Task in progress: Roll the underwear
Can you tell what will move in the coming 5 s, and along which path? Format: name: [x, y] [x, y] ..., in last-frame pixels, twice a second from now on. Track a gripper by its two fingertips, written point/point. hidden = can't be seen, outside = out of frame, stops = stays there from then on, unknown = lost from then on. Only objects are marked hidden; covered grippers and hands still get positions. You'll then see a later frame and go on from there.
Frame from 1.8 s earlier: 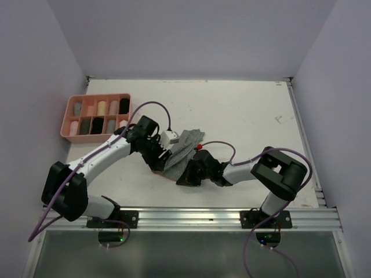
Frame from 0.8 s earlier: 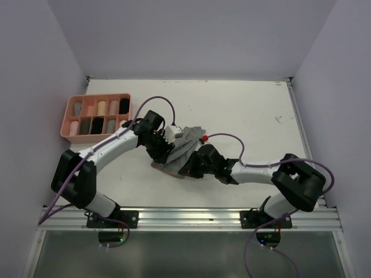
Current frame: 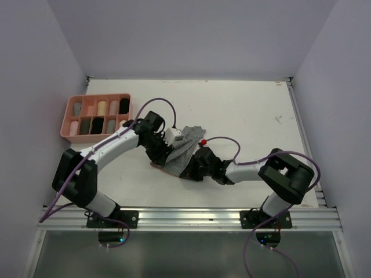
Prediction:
robot's left gripper: [161, 160]/[164, 165] [164, 165]/[164, 165] [175, 171]/[175, 171] [180, 174]/[180, 174] [181, 175]/[181, 175] [181, 170]/[181, 170] [182, 167]/[182, 167] [183, 171]/[184, 172] [184, 171]/[186, 173] stops
robot's right gripper: [180, 175]/[181, 175] [179, 175]/[180, 175] [178, 175]/[179, 175] [179, 175]/[179, 175] [184, 168]/[184, 168] [187, 173]/[187, 173] [185, 172]/[185, 172] [192, 166]/[193, 167] [205, 135]/[207, 137] [197, 132]/[201, 134] [197, 134]/[201, 137]

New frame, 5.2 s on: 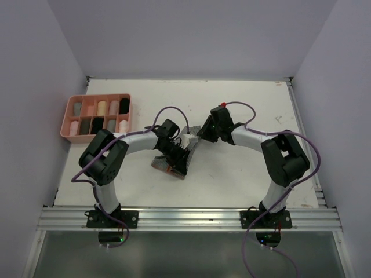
robot's left gripper: [184, 172]/[186, 174] [184, 172]/[186, 174] [184, 172]/[186, 174] [184, 172]/[186, 175] [184, 172]/[187, 175] [184, 171]/[188, 176] [181, 169]/[187, 176] [178, 161]/[185, 170] [176, 157]/[178, 164] [179, 163]/[180, 171] [178, 164]/[178, 172]
robot's right gripper: [198, 134]/[202, 136] [198, 137]/[201, 138] [197, 131]/[197, 131] [200, 131]/[200, 131] [199, 130]/[202, 132] [199, 124]/[200, 125] [186, 145]/[186, 146] [185, 149]/[185, 150] [186, 141]/[188, 142] [199, 142]/[200, 143] [200, 139]/[201, 140]

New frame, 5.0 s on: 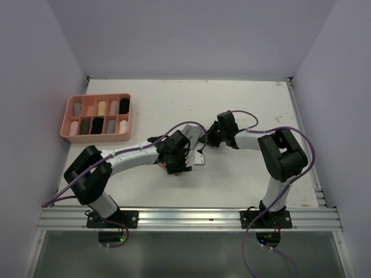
robot's left gripper: [178, 164]/[178, 172] [179, 161]/[179, 170] [182, 159]/[182, 167] [184, 161]/[183, 170] [182, 164]/[182, 171] [180, 169]/[180, 169] [177, 171]/[177, 175] [177, 168]/[176, 178] [178, 156]/[179, 171] [151, 131]/[157, 140] [142, 148]/[149, 154]
robot's right gripper: [200, 139]/[201, 140] [200, 136]/[200, 136] [198, 135]/[198, 135] [198, 135]/[198, 136] [198, 136]/[198, 136] [198, 136]/[198, 136] [198, 135]/[198, 136] [199, 135]/[200, 136] [201, 134]/[204, 136] [205, 132]/[207, 134] [177, 143]/[179, 144]

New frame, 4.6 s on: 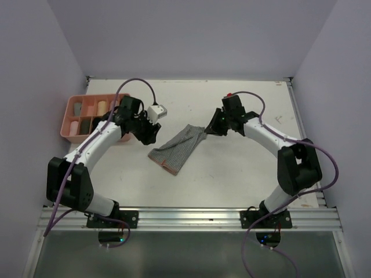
grey striped underwear: [178, 150] [178, 150] [179, 150] [179, 150] [179, 150] [181, 150] [183, 151] [184, 152] stops
robot's left gripper: [150, 135]/[156, 141] [141, 148]/[148, 154] [146, 150]/[152, 155] [150, 152]/[152, 154] [152, 154]/[152, 154] [157, 150]/[157, 150] [170, 161]/[170, 161] [176, 168]/[176, 168] [176, 170]/[176, 170] [179, 172]/[179, 172] [179, 174]/[181, 176]
robot's right gripper: [205, 131]/[207, 132] [175, 145]/[176, 146] [168, 160]/[169, 160] [169, 163]/[170, 163] [173, 157]/[175, 158] [180, 168]/[182, 169] [179, 167]/[181, 168] [178, 167]/[180, 168] [187, 169]/[187, 169] [183, 172]/[183, 172] [190, 167]/[190, 168]

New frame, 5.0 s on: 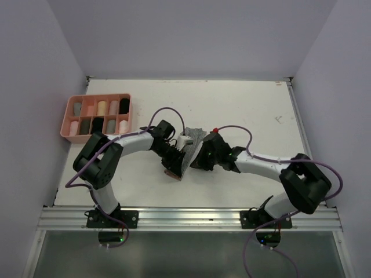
robot's right gripper: [191, 164]/[192, 165] [199, 139]/[200, 139] [191, 137]/[193, 140] [188, 134]/[191, 137] [191, 138]/[194, 141] [190, 137]/[193, 139] [191, 139]/[191, 139] [197, 129]/[197, 129] [204, 133]/[204, 133] [207, 138]/[207, 138] [206, 137]/[206, 137]

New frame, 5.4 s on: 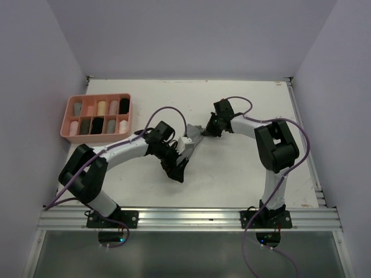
grey striped underwear: [186, 150] [186, 148] [186, 143] [186, 142] [186, 142] [186, 143] stops
robot's left gripper: [177, 169]/[183, 181] [179, 158]/[186, 173] [163, 116]/[172, 123] [183, 123]/[183, 123] [194, 126]/[194, 127] [193, 130]/[193, 130] [193, 121]/[196, 122] [191, 131]/[194, 131] [193, 128]/[196, 129] [190, 100]/[194, 103] [175, 151]/[176, 161]
robot's right gripper: [204, 134]/[204, 134] [203, 132]/[203, 132] [198, 112]/[206, 114] [188, 130]/[189, 130] [182, 145]/[183, 145] [184, 154]/[185, 154] [182, 146]/[185, 147] [183, 156]/[184, 157] [182, 156]/[184, 157] [182, 144]/[184, 145] [185, 156]/[187, 156]

